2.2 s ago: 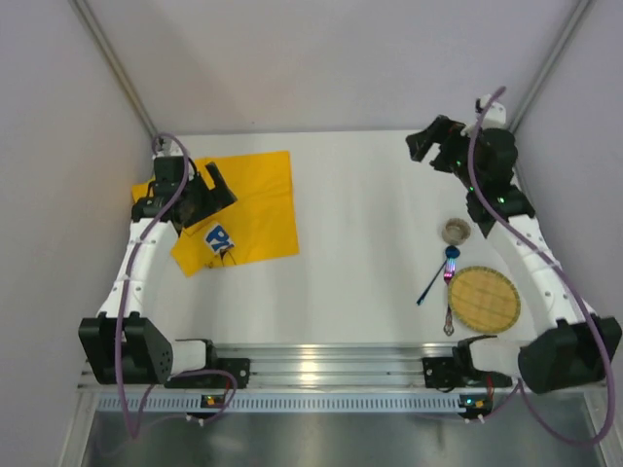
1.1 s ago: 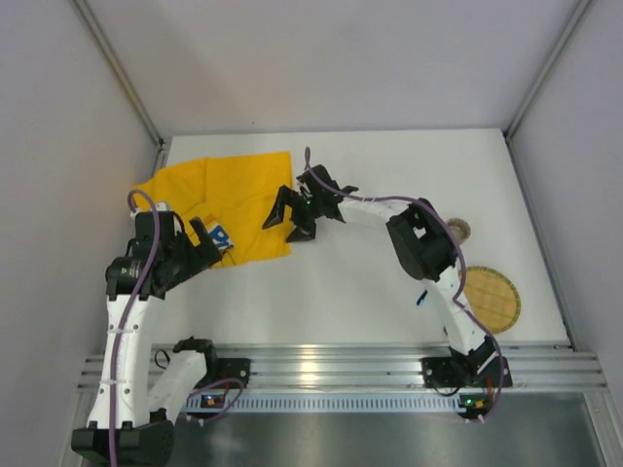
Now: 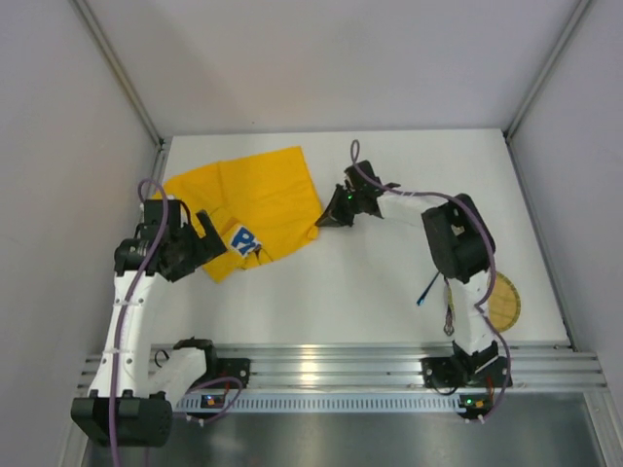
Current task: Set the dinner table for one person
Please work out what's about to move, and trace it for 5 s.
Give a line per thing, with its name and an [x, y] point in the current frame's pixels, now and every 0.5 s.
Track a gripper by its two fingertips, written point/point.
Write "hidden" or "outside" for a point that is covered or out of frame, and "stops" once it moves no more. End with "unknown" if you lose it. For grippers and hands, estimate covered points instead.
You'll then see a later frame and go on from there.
yellow cartoon placemat: [247, 209] [292, 217] [307, 222] [319, 227] [323, 237] [323, 242] [323, 242] [321, 233] stops
robot's left gripper: [193, 268]/[225, 250] [229, 276]/[257, 261] [269, 277]/[279, 273] [257, 267]/[257, 267] [233, 272]/[233, 272] [213, 246]/[247, 239] [238, 240]/[268, 234] [238, 221]/[267, 215] [238, 222]/[266, 216] [214, 192]/[246, 180] [209, 237]/[240, 222]
robot's right gripper: [317, 224]/[317, 224] [373, 222]/[373, 223] [388, 235]/[388, 235] [403, 246]/[403, 246] [413, 267]/[421, 271] [406, 235]/[434, 247] [371, 219]/[371, 219] [380, 208]/[380, 208] [380, 200]/[380, 200] [408, 154]/[437, 171] [474, 237]/[501, 259]

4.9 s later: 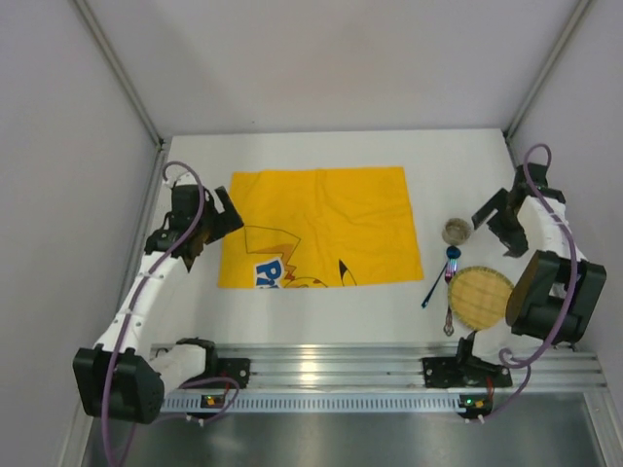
small beige cup: [456, 232] [456, 232] [459, 233] [444, 183] [383, 187] stops
round woven plate: [484, 300] [484, 300] [484, 300] [484, 300] [484, 300] [484, 300] [484, 300] [484, 299] [486, 286] [473, 245] [430, 193]
robot's left gripper: [208, 232]/[238, 217] [208, 241]/[239, 226] [214, 244]/[243, 229] [229, 246]/[257, 233] [224, 241]/[255, 229] [227, 243]/[258, 231] [254, 250]/[283, 243] [262, 249]/[291, 245] [261, 252]/[290, 248] [259, 247]/[289, 244] [256, 250]/[287, 244]
robot's right gripper: [477, 229]/[504, 252] [471, 231]/[491, 248] [471, 240]/[471, 240] [435, 140]/[435, 141] [393, 191]/[393, 191] [394, 186]/[424, 196] [478, 257]/[504, 284] [477, 278]/[498, 308] [471, 289]/[487, 313] [466, 235]/[482, 254] [428, 185]/[445, 203]

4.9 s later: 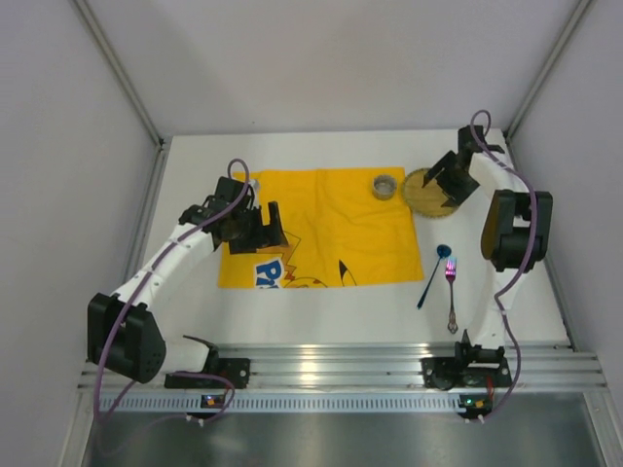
round woven plate: [430, 193] [431, 193] [431, 193] [431, 193] [434, 189] [447, 143] [343, 175] [314, 220] [316, 227] stops
robot's left gripper: [256, 250]/[287, 244] [262, 252]/[292, 246] [269, 244]/[299, 239] [265, 245]/[296, 240] [266, 246]/[297, 240] [268, 235]/[299, 230] [238, 227]/[273, 220] [216, 251]/[252, 241] [218, 254]/[254, 245] [228, 250]/[263, 242] [237, 255]/[271, 248]
robot's right gripper: [426, 188]/[443, 205] [465, 182]/[482, 206] [454, 202]/[456, 226] [447, 194]/[448, 210] [449, 202]/[449, 203] [462, 155]/[463, 156] [349, 191]/[350, 191] [332, 222]/[333, 222] [332, 226]/[345, 234] [367, 220]/[388, 226] [425, 261]/[441, 268]

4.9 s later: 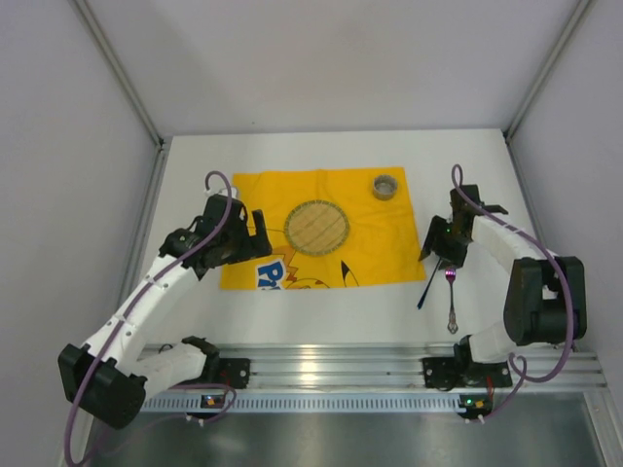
blue spoon: [434, 273] [439, 276] [443, 272] [431, 248] [390, 232] [378, 232] stops
iridescent fork: [452, 293] [452, 290] [444, 282] [451, 288] [453, 290] [453, 290] [453, 290] [453, 290] [449, 291] [448, 274] [400, 216]
robot's left gripper: [236, 255]/[270, 248] [236, 255]/[269, 248] [235, 256]/[268, 248] [237, 257]/[270, 249] [233, 257]/[267, 248] [219, 265]/[253, 254] [221, 266]/[255, 256] [226, 265]/[260, 256] [227, 269]/[260, 259] [227, 268]/[260, 259] [274, 229]/[305, 223]
robot's right gripper: [421, 259]/[439, 267] [441, 270]/[448, 272] [446, 266]/[447, 266] [446, 239]/[447, 239] [388, 223]/[389, 223] [365, 219]/[392, 217] [395, 238]/[423, 238] [434, 259]/[458, 265] [445, 283]/[453, 286] [449, 277]/[450, 277] [404, 195]/[405, 195]

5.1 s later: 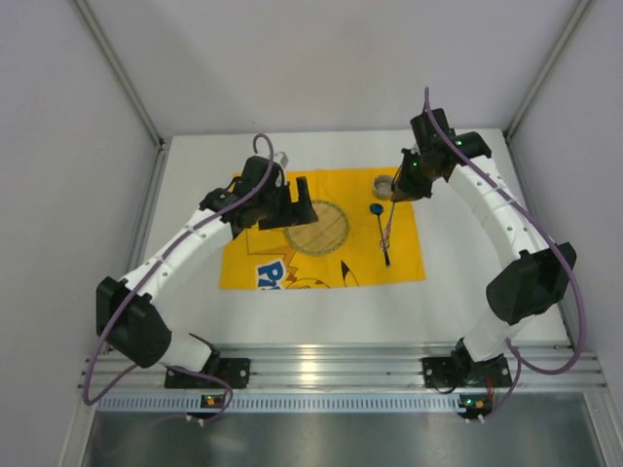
iridescent fork: [392, 208] [379, 216] [377, 216] [294, 205] [264, 227] [259, 236] stops
robot's left gripper: [286, 223]/[316, 219] [359, 237]/[386, 242] [380, 240]/[380, 240] [300, 230]/[300, 230] [269, 249]/[269, 249] [252, 261]/[265, 255] [213, 218]/[245, 209] [194, 256]/[225, 249] [209, 234]/[239, 232] stops
robot's right gripper: [395, 199]/[396, 199] [383, 206]/[383, 206] [382, 205]/[384, 205] [393, 185]/[423, 200] [397, 206]/[426, 220] [398, 217]/[427, 231] [396, 200]/[427, 211] [435, 197]/[467, 213] [441, 205]/[473, 217] [418, 223]/[452, 234] [428, 241]/[463, 240]

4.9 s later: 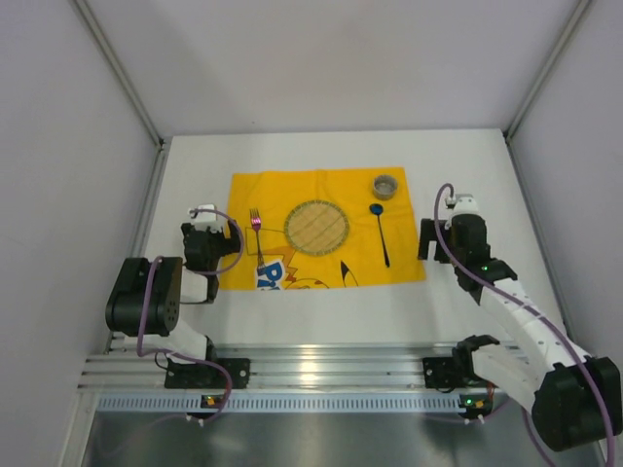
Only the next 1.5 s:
robot's right gripper: [423, 242]/[458, 243] [439, 224]/[472, 227] [435, 218]/[468, 219] [437, 216]/[471, 217]

